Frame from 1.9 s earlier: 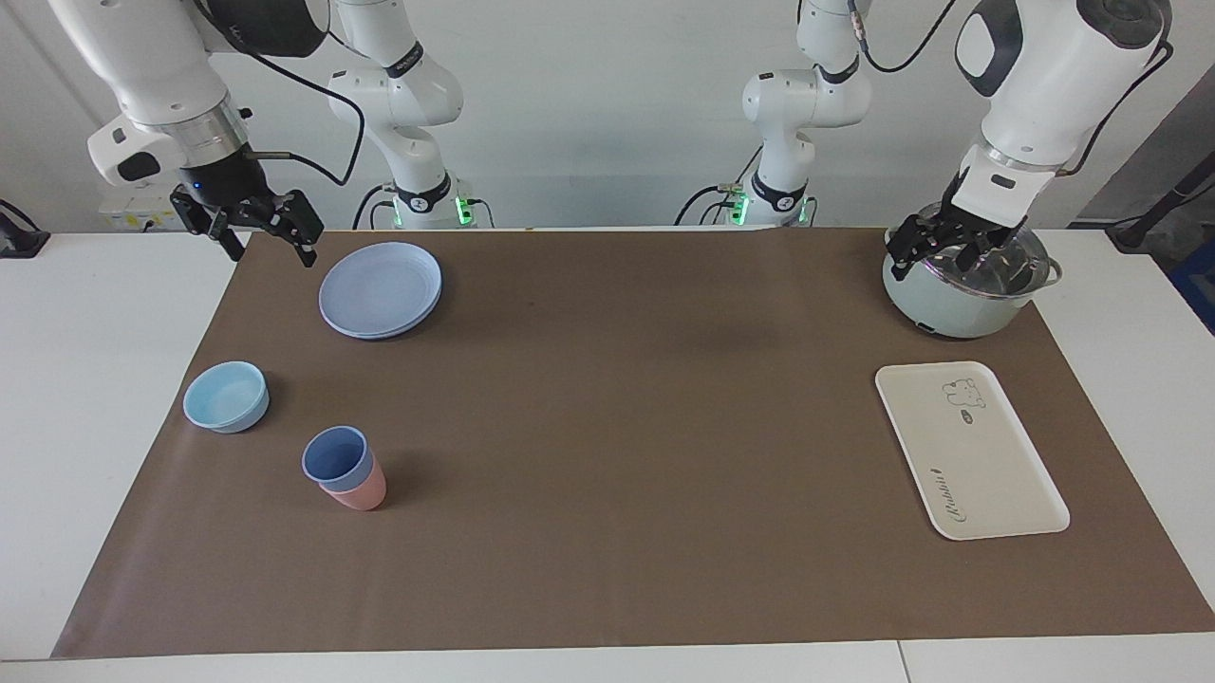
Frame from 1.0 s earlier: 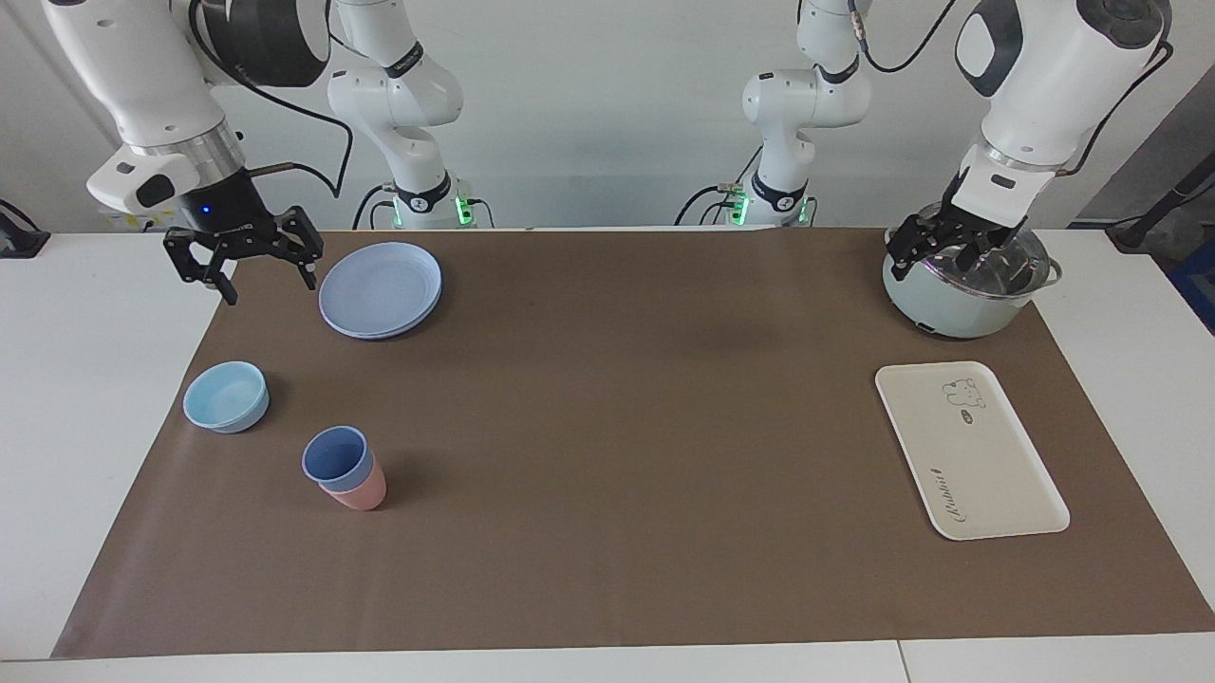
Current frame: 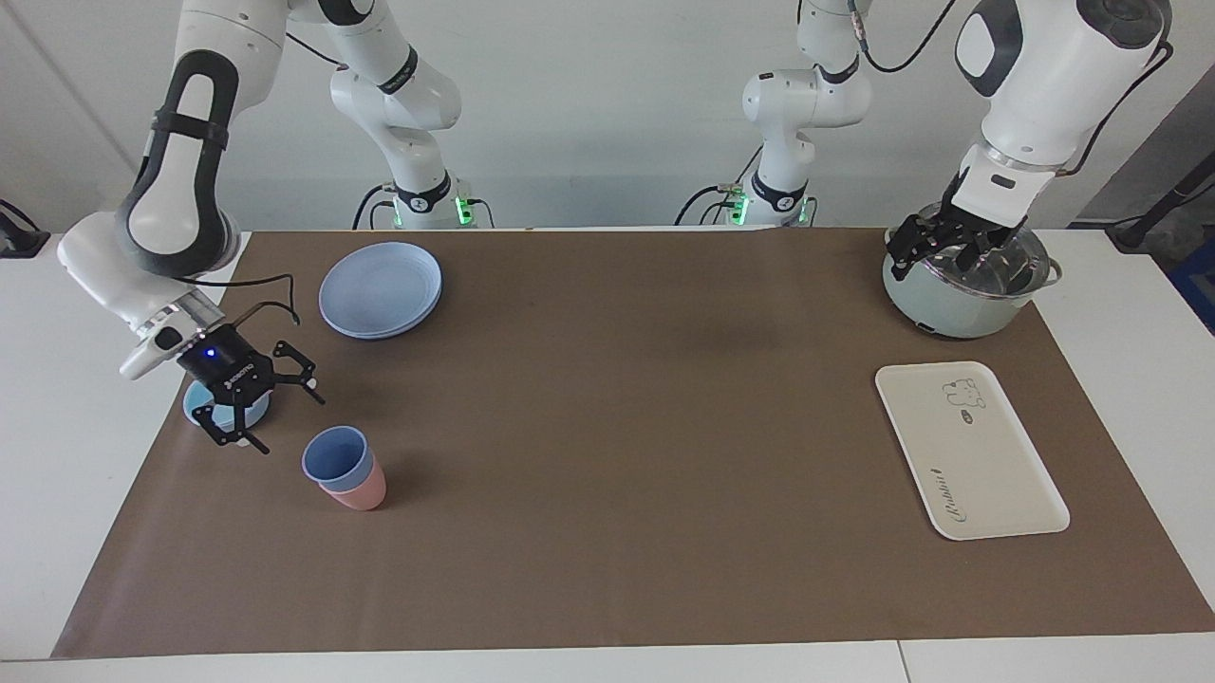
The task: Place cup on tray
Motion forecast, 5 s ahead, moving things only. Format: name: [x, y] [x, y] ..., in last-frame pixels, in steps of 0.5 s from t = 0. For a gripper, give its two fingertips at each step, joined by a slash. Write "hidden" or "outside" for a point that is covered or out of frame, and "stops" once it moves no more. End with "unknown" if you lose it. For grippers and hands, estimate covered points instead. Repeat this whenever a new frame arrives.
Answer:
blue cup: [344, 465] [344, 465] [347, 468] [351, 466] [354, 465] [360, 447] [375, 415] [424, 374] [485, 352] [510, 328] [518, 326]
pink cup: [351, 476] [351, 476] [355, 478] [358, 477] [362, 476] [366, 457] [376, 421] [415, 374] [463, 352] [481, 330] [486, 328]
robot's left gripper: [900, 275]/[960, 266] [900, 275]/[960, 266] [900, 275]/[960, 266] [900, 275]/[960, 266] [900, 275]/[960, 266] [900, 275]/[960, 266] [892, 274]/[953, 266] [825, 270]/[878, 275] [734, 306]/[766, 315] [599, 350]/[630, 357] [548, 333]/[579, 342]
robot's right gripper: [270, 452]/[322, 407] [293, 485]/[342, 441] [317, 495]/[364, 451] [334, 497]/[381, 451] [349, 499]/[390, 459] [343, 499]/[389, 462] [356, 451]/[406, 413] [393, 399]/[444, 366] [448, 378]/[494, 348] [474, 350]/[514, 323] [481, 349]/[520, 323]

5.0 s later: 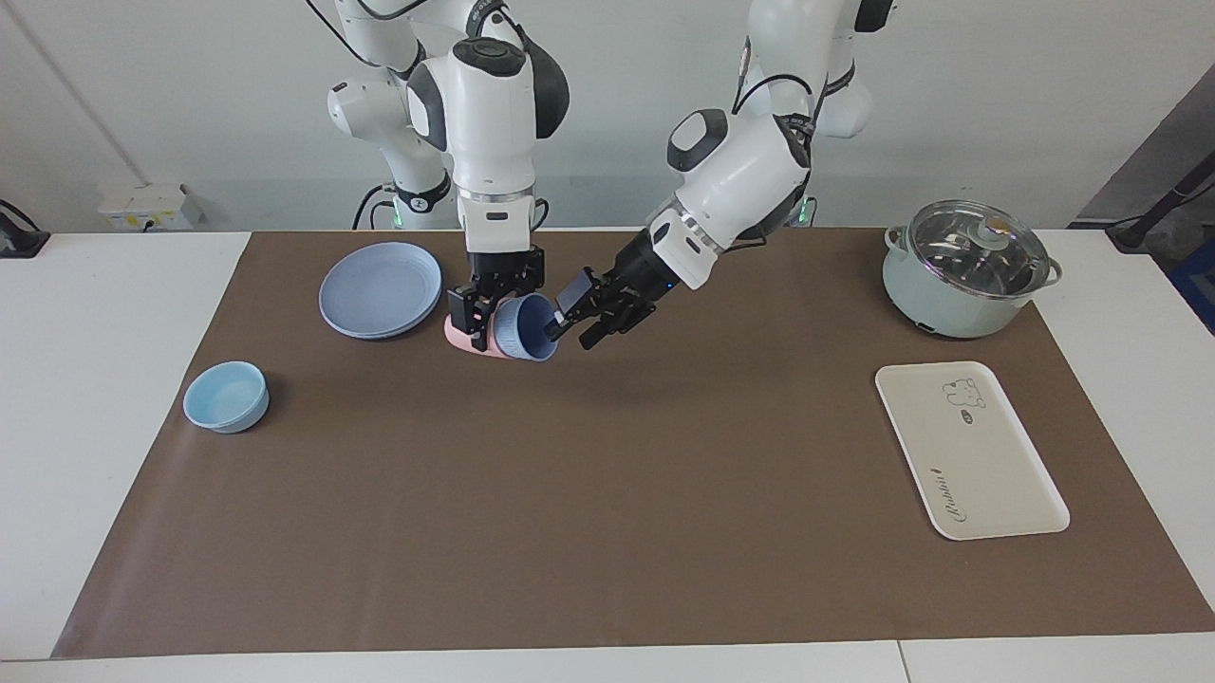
blue cup: [518, 326] [521, 326] [524, 325] [544, 325] [628, 351] [794, 400] [915, 406] [995, 413] [987, 423] stops
pink cup: [486, 328] [487, 328] [491, 328] [497, 327] [490, 330] [456, 356] [392, 407] [336, 452] [319, 473] [325, 480] [331, 481]
robot's left gripper: [551, 335]/[582, 343] [527, 326]/[549, 333] [543, 331]/[548, 333] [565, 327]/[570, 329] [655, 351]/[659, 351] [829, 403]/[833, 404] [990, 419]/[995, 420] [1025, 411]/[1029, 412] [1015, 422]/[1020, 423] [1018, 422]/[1037, 425] [1019, 419]/[1058, 427]
robot's right gripper: [481, 349]/[520, 323] [481, 350]/[520, 323] [485, 349]/[523, 323] [489, 348]/[528, 321] [480, 351]/[520, 325] [433, 378]/[484, 352] [363, 428]/[417, 392] [314, 478]/[366, 439] [297, 493]/[346, 456] [307, 501]/[352, 463] [314, 499]/[358, 462]

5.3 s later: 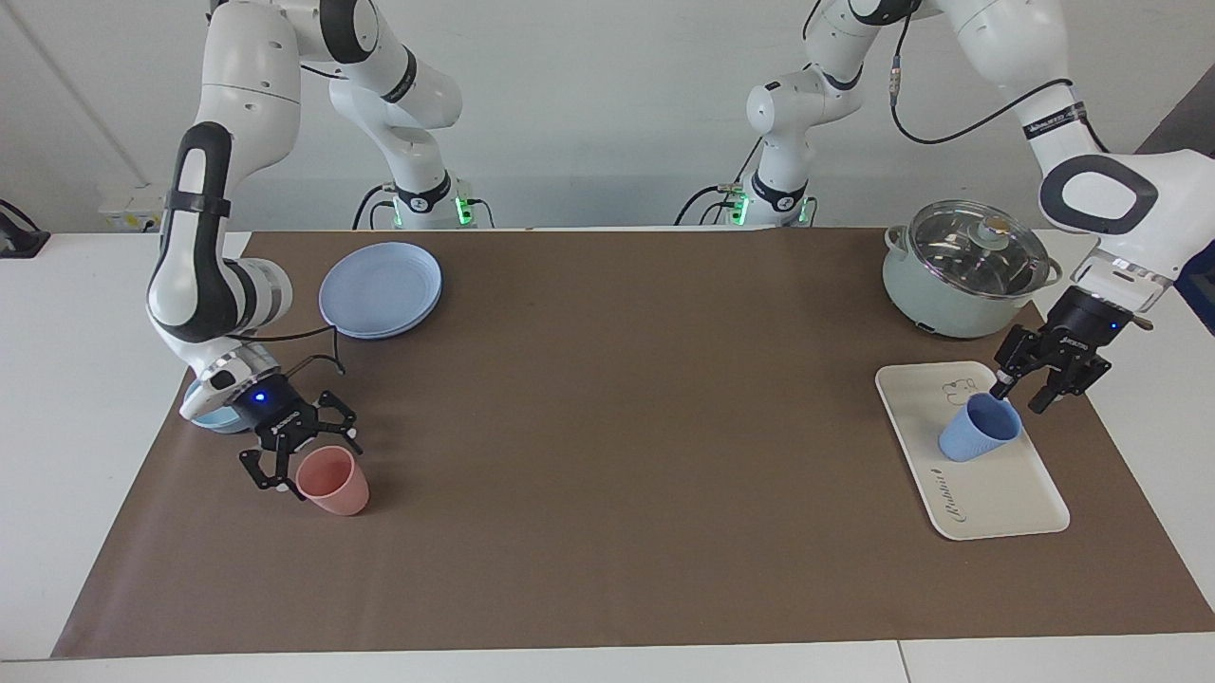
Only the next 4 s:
robot's left gripper: [1000, 398]/[1036, 410] [972, 354]/[1016, 365] [919, 307]/[965, 312] [914, 261]/[961, 260] [896, 271]/[962, 268] [902, 273]/[967, 270] [920, 276]/[985, 271] stops
robot's right gripper: [308, 500]/[361, 458] [299, 474]/[359, 433] [262, 415]/[329, 380] [228, 340]/[302, 325] [219, 273]/[290, 274] [235, 241]/[303, 246] [234, 229]/[302, 235] [257, 220]/[325, 225] [249, 221]/[318, 227]

